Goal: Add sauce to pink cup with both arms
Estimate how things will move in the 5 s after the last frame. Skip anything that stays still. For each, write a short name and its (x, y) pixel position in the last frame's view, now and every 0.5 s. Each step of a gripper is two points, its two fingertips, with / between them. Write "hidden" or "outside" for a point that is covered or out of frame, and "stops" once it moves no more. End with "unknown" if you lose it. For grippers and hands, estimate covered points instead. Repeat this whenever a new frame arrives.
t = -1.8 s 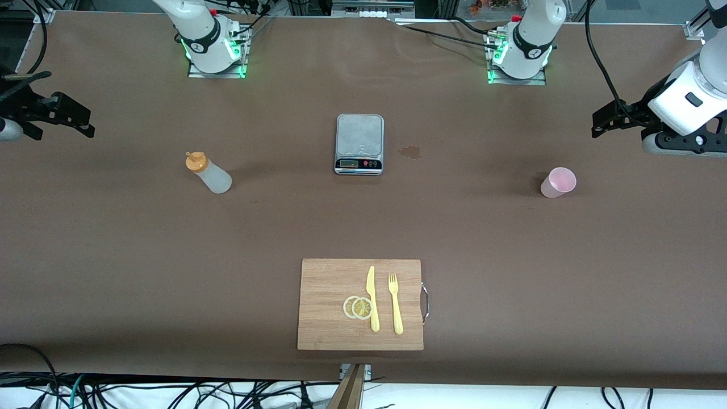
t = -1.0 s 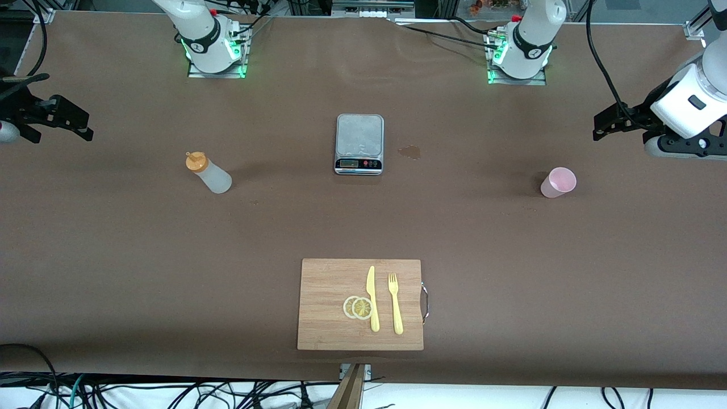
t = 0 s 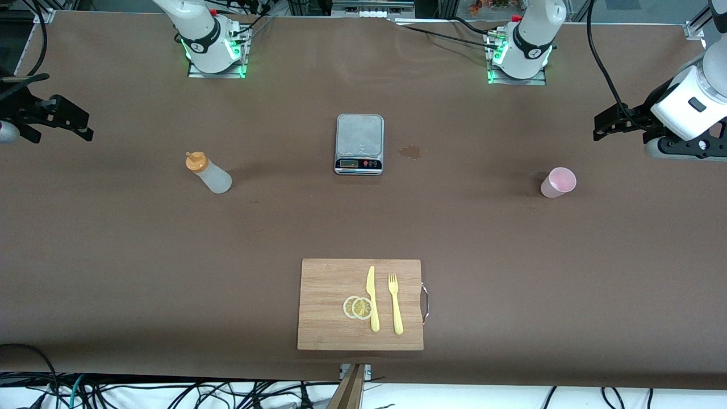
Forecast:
pink cup: (558, 182) (558, 182) (558, 182) (558, 182) (558, 182) (558, 182) (558, 182) (557, 182) (554, 182) (536, 178) (455, 150)
robot's left gripper: (596, 136)/(642, 138) (598, 135)/(643, 138) (598, 135)/(642, 137) (608, 138)/(649, 144) (598, 154)/(635, 164) (584, 173)/(615, 186) (569, 177)/(597, 191) (565, 183)/(580, 190) (567, 189)/(568, 190) (552, 186)/(553, 187) (459, 153)/(460, 154)

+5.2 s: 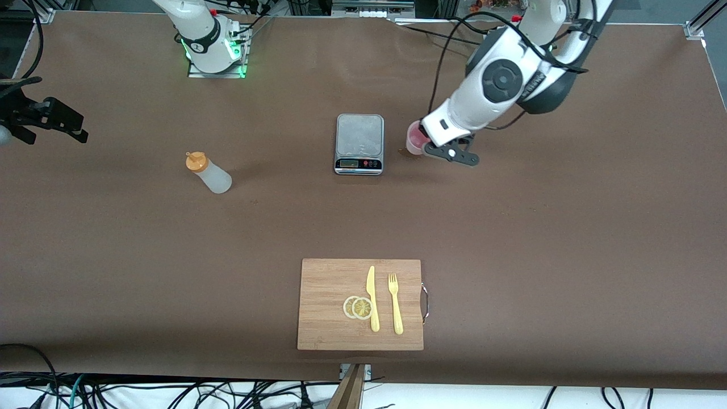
pink cup: (418, 137) (387, 126) (370, 125) stops
robot's left gripper: (432, 139)/(433, 140) (386, 118)/(387, 118) (380, 126)/(381, 127) (373, 127)/(379, 128) (369, 128)/(397, 132) (392, 127)/(426, 131) (458, 148)/(498, 154) (526, 142)/(571, 146) (572, 150)/(616, 155) (576, 139)/(620, 144) (577, 135)/(621, 140)

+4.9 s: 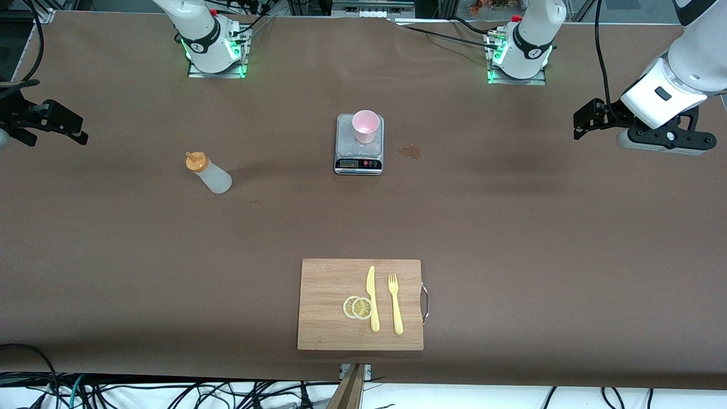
robot's right gripper: (36, 142)/(83, 141) (35, 141)/(83, 140) (49, 135)/(96, 124) (85, 155)/(115, 125) (123, 185)/(135, 150) (153, 176)/(153, 142) (178, 172)/(173, 142) (200, 177)/(194, 149) (203, 185)/(198, 156) (219, 189)/(215, 162) (230, 183)/(224, 156)

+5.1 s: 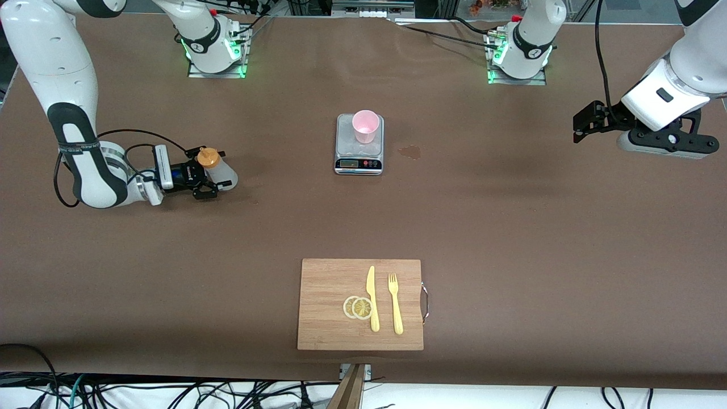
sauce bottle with orange cap: (218, 169) (219, 170) (225, 176) (246, 178) (273, 173) (285, 158) (300, 143) (317, 128) stops
robot's right gripper: (231, 181)/(225, 154) (234, 173)/(230, 157) (241, 173)/(239, 167) (264, 179)/(261, 172) (287, 178)/(285, 170) (294, 160)/(293, 152) (303, 148)/(302, 140) (320, 132)/(321, 125) (319, 130)/(319, 123) (317, 128)/(317, 121) (315, 126)/(315, 119)

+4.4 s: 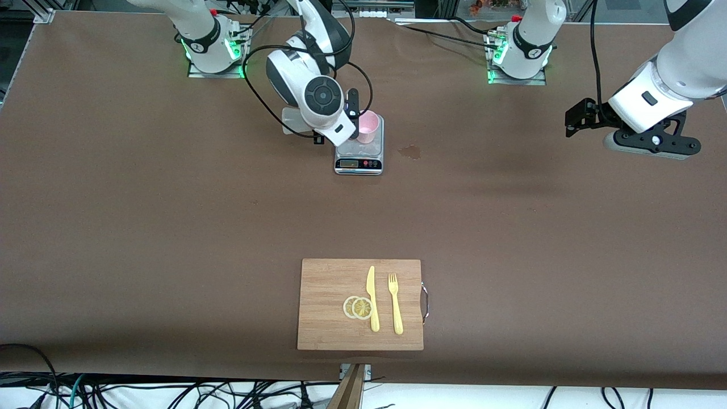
sauce bottle with orange cap: (317, 123) (317, 123) (317, 123) (317, 123) (319, 124) (322, 123) (308, 130) (286, 148) (238, 161) (209, 166) (214, 168)
robot's right gripper: (317, 128)/(317, 121) (315, 126)/(315, 119) (314, 127)/(314, 120) (314, 133)/(314, 126) (313, 133)/(313, 126) (318, 130)/(318, 123) (315, 132)/(315, 124) (289, 153)/(288, 145) (254, 163)/(251, 155) (223, 162)/(219, 155) (229, 162)/(227, 157)

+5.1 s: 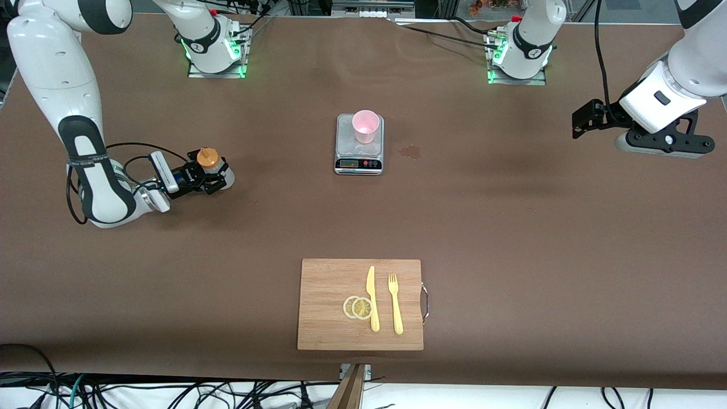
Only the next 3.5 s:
robot's right gripper: (231, 162)/(228, 157) (232, 173)/(225, 159) (211, 187)/(199, 163) (168, 191)/(153, 162) (122, 183)/(117, 145) (106, 165)/(124, 128) (87, 130)/(126, 107) (77, 111)/(125, 99)

